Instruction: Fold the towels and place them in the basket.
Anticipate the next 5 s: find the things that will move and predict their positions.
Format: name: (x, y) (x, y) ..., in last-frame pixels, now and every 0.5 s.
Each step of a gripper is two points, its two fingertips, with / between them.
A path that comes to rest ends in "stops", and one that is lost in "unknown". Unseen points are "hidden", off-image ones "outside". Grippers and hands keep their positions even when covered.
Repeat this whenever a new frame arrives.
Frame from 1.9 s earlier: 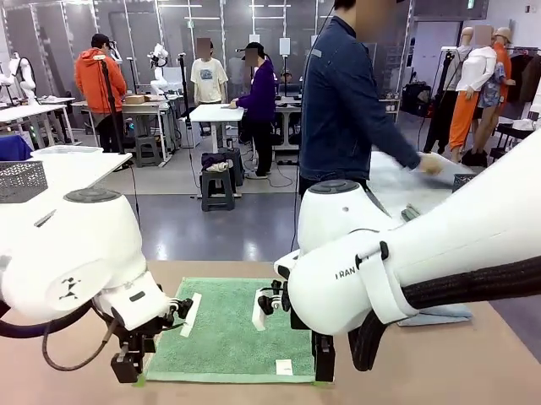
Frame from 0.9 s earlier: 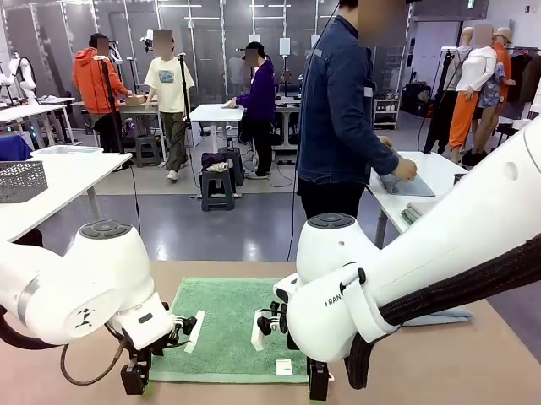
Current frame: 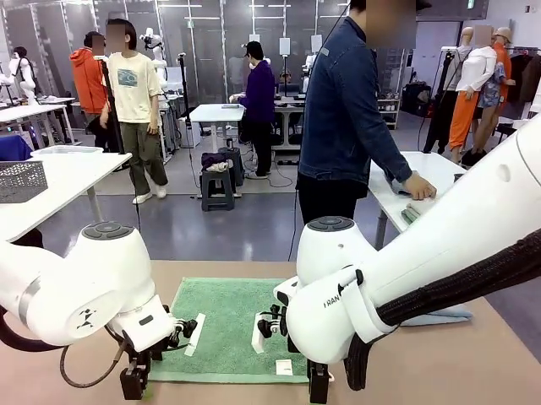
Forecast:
robot's left gripper: (146, 398)/(158, 367) (147, 397)/(158, 365) (148, 393)/(157, 368) (149, 391)/(156, 369) (149, 390)/(156, 369) (148, 391)/(156, 371) (152, 381)/(154, 377) (154, 376)/(154, 376) (154, 375)/(155, 375) (159, 363)/(159, 363) (164, 330)/(164, 329)
robot's right gripper: (311, 373)/outside (311, 374)/outside (310, 373)/(311, 403) (308, 373)/(309, 396) (310, 372)/(311, 395) (311, 373)/(312, 396) (310, 379)/(310, 386) (309, 379)/(309, 382) (309, 378)/(309, 381) (305, 365)/(305, 368) (302, 337)/(302, 340)

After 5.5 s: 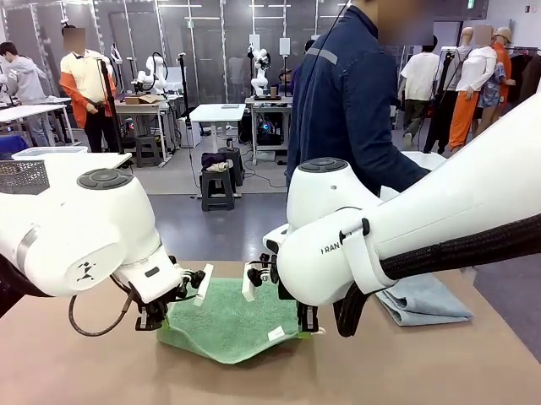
green towel: (238, 316) (238, 310) (238, 306) (239, 302) (240, 299) stops
robot's left gripper: (164, 328)/(165, 327) (171, 300)/(171, 300) (180, 281)/(180, 280) (187, 273)/(187, 273) (189, 271)/(189, 270) (191, 271)/(191, 270) (187, 276)/(188, 264) (183, 269)/(185, 251) (156, 244)/(163, 225) (124, 248)/(135, 229) (125, 251)/(137, 232)
robot's right gripper: (302, 336)/(302, 338) (302, 315)/(302, 318) (300, 292)/(301, 294) (299, 284)/(299, 286) (304, 279)/(304, 280) (305, 278)/(305, 279) (307, 274)/(307, 282) (305, 253)/(303, 273) (311, 233)/(301, 254) (330, 249)/(300, 252) (329, 253)/(300, 236)

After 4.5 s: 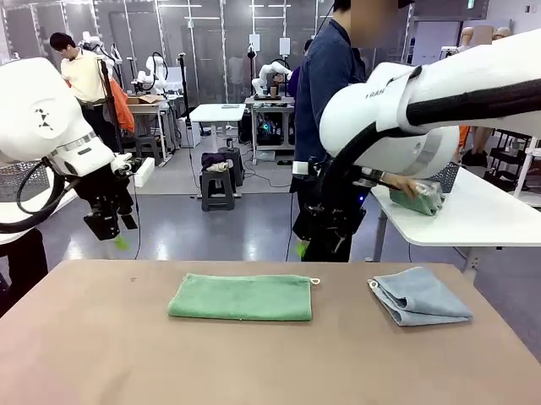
robot's left gripper: (124, 248)/(135, 229) (125, 251)/(137, 232) (118, 238)/(127, 219) (113, 240)/(121, 222) stops
robot's right gripper: (330, 249)/(300, 252) (329, 253)/(300, 236) (329, 256)/(301, 238) (329, 256)/(301, 238) (327, 268)/(298, 251) (322, 296)/(291, 280) (320, 305)/(288, 294) (324, 298)/(292, 294) (319, 301)/(289, 295) (313, 305)/(293, 301) (306, 302)/(304, 302)

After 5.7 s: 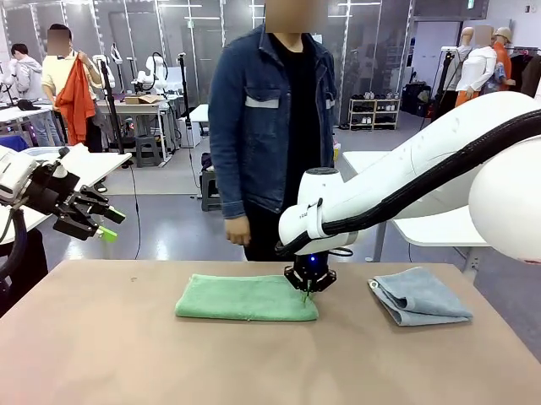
green towel: (249, 298) (270, 296) (277, 295) (265, 295) (259, 294) (254, 292) (252, 293) stops
robot's right gripper: (310, 301)/(308, 301) (340, 289)/(339, 289) (323, 269)/(322, 269) (282, 271)/(281, 271) (258, 267)/(257, 267) (240, 270)/(239, 269) (234, 281)/(231, 280) (233, 282)/(212, 276) (255, 268)/(233, 261) (290, 275)/(266, 267) (293, 275)/(269, 266)

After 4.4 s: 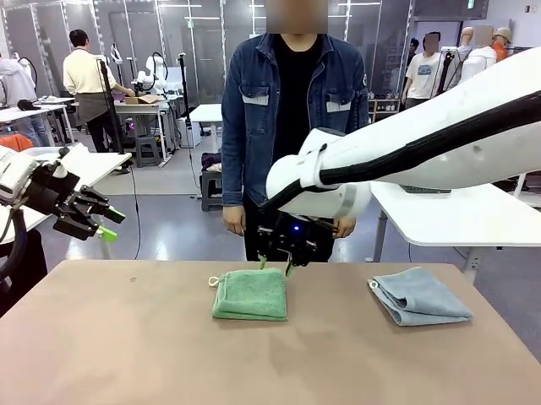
robot's right gripper: (285, 274)/(261, 266) (293, 275)/(269, 266) (293, 275)/(269, 266) (293, 275)/(269, 266) (293, 276)/(270, 267) (296, 282)/(274, 273) (293, 287)/(272, 277) (291, 289)/(270, 281) (282, 293)/(270, 289) (276, 292)/(274, 291) (275, 291)/(274, 291)

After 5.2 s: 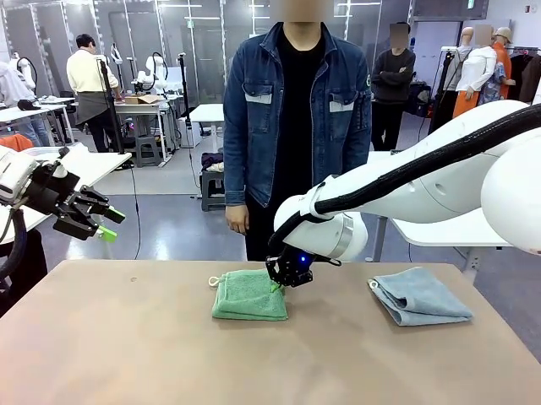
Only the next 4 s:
green towel: (250, 295) (288, 285) (326, 274) (362, 267) (396, 263) (399, 267) (400, 265) (405, 269) (417, 275)
robot's right gripper: (275, 292)/(274, 291) (275, 289)/(273, 289) (316, 260)/(314, 259) (366, 233)/(364, 233) (398, 235)/(396, 235) (401, 238)/(400, 238) (402, 237)/(400, 237) (404, 240)/(402, 240) (430, 251)/(429, 251)

